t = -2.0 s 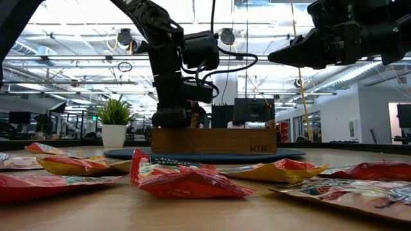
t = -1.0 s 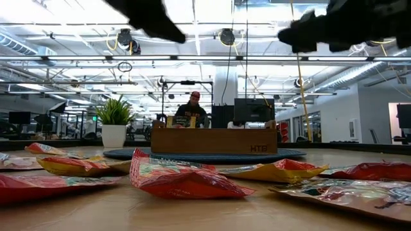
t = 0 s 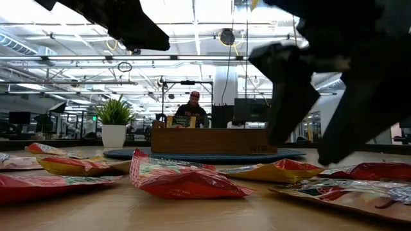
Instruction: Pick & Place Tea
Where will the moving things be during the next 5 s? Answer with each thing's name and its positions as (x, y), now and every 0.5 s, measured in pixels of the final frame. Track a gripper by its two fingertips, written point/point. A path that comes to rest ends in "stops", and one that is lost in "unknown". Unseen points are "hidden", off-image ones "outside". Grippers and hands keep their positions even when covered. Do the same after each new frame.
yellow tea packet: (273, 171) (256, 150) (240, 128) (218, 91) (195, 50) (192, 42) (185, 58) (180, 88) (180, 106) (180, 119) (180, 130)
red tea packet: (186, 178) (183, 180) (179, 182) stops
robot's left gripper: (172, 47)/(171, 41) (172, 47)/(171, 40) (172, 47)/(171, 40) (175, 43)/(179, 26) (187, 44)/(191, 27) (189, 37)/(191, 31) (184, 47)/(184, 47) (179, 83)/(179, 83) (182, 112)/(182, 112) (182, 113)/(182, 113) (181, 113)/(179, 116)
robot's right gripper: (311, 169)/(271, 152) (297, 182)/(278, 172) (276, 154)/(276, 153) (223, 69)/(223, 69) (203, 53)/(203, 53) (204, 55)/(204, 55) (192, 80)/(193, 76) (251, 44)/(248, 46) (275, 16)/(271, 19) (268, 25)/(266, 27) (269, 28)/(266, 30)

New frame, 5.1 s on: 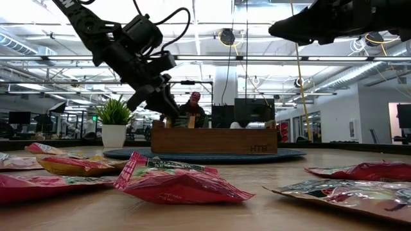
robot's left gripper: (181, 113)/(180, 116) (176, 81)/(176, 84) (174, 52)/(173, 54) (184, 119)/(184, 119) (183, 138)/(183, 138) (180, 145)/(180, 145) (183, 141)/(183, 141) (183, 135)/(183, 136) (184, 114)/(183, 116) (106, 71)/(106, 71) (39, 112)/(25, 118)
robot's right gripper: (269, 28)/(266, 30) (270, 31)/(267, 34) (270, 31)/(267, 33) (269, 28)/(266, 30) (270, 36)/(267, 38) (270, 36)/(267, 37) (270, 35)/(267, 37) (270, 35)/(267, 37) (270, 35)/(267, 37) (270, 34)/(267, 35) (277, 23)/(272, 26)

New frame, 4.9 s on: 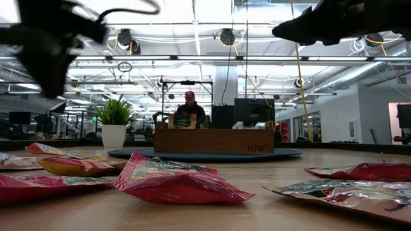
yellow tea packet: (55, 151) (55, 151) (57, 151) (65, 150) (75, 149) (145, 80) (179, 56) (187, 58) (183, 50) (188, 48) (195, 47)
robot's left gripper: (53, 100)/(43, 105) (31, 138)/(7, 147) (59, 138)/(36, 148) (63, 152)/(40, 164) (62, 158)/(59, 160) (148, 78)/(148, 78) (175, 61)/(174, 61) (180, 63)/(180, 63) (172, 51)/(172, 52) (182, 49)/(181, 50) (187, 53)/(187, 54)
robot's right gripper: (274, 28)/(271, 30) (283, 16)/(277, 19) (283, 17)/(278, 20) (283, 16)/(278, 19) (283, 16)/(278, 19) (271, 16)/(268, 21) (223, 43)/(223, 50) (198, 44)/(198, 52) (198, 47)/(198, 54) (196, 43)/(196, 50) (195, 43)/(195, 43)

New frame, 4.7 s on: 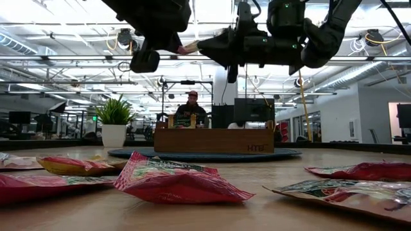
yellow tea packet: (191, 47) (197, 46) (202, 44) (200, 37) (196, 32) (194, 29) (199, 26) (220, 35) (256, 64) (256, 61) (256, 58)
robot's left gripper: (184, 52)/(184, 53) (187, 51)/(187, 52) (194, 51)/(195, 52) (194, 45)/(194, 46) (185, 34)/(185, 35) (184, 34)/(184, 35) (188, 35)/(187, 38) (202, 34)/(203, 37) (224, 47)/(226, 44) (246, 45)/(252, 33) (251, 45)/(258, 32)
robot's right gripper: (196, 46)/(196, 47) (200, 43)/(200, 43) (219, 36)/(219, 36) (216, 34)/(216, 34) (203, 20)/(203, 33) (194, 24)/(194, 35) (195, 24)/(195, 24) (217, 30)/(217, 30) (251, 53)/(251, 53) (254, 46)/(254, 46) (255, 41)/(255, 41)

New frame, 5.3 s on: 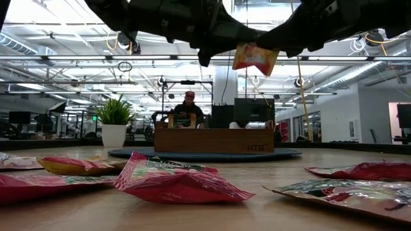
yellow tea packet: (256, 56) (231, 63) (181, 97) (180, 111) (183, 118) (182, 130) (182, 133) (182, 133) (182, 133) (182, 133) hidden
robot's left gripper: (255, 40)/(256, 38) (229, 50)/(229, 50) (180, 85)/(180, 85) (183, 98)/(183, 98) (185, 105)/(185, 105) (183, 110)/(183, 111) (187, 90)/(188, 91) (196, 114)/(196, 115) (186, 115)/(186, 115) (184, 127)/(184, 127) (185, 143)/(184, 143)

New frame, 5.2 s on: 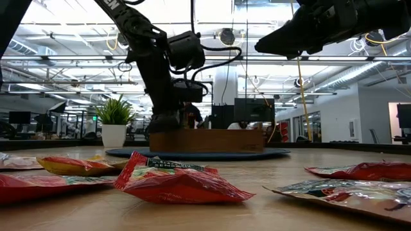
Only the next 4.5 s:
yellow tea packet: (82, 166) (82, 166) (82, 166) (82, 166) (82, 166) (82, 166) (82, 166) (85, 166) (106, 164) (126, 143)
robot's left gripper: (183, 139)/(183, 140) (186, 129)/(186, 129) (195, 92)/(195, 93) (183, 59)/(181, 57) outside (93, 138)/(63, 151) (96, 153)/(62, 168) (91, 177)/(54, 196) (99, 178)/(79, 191) (101, 168)/(100, 169)
robot's right gripper: (254, 46)/(253, 48) (254, 46)/(253, 48) (254, 45)/(253, 48) (258, 42)/(256, 45) (257, 37)/(255, 40) (266, 26)/(263, 30) (271, 19)/(267, 24) stops

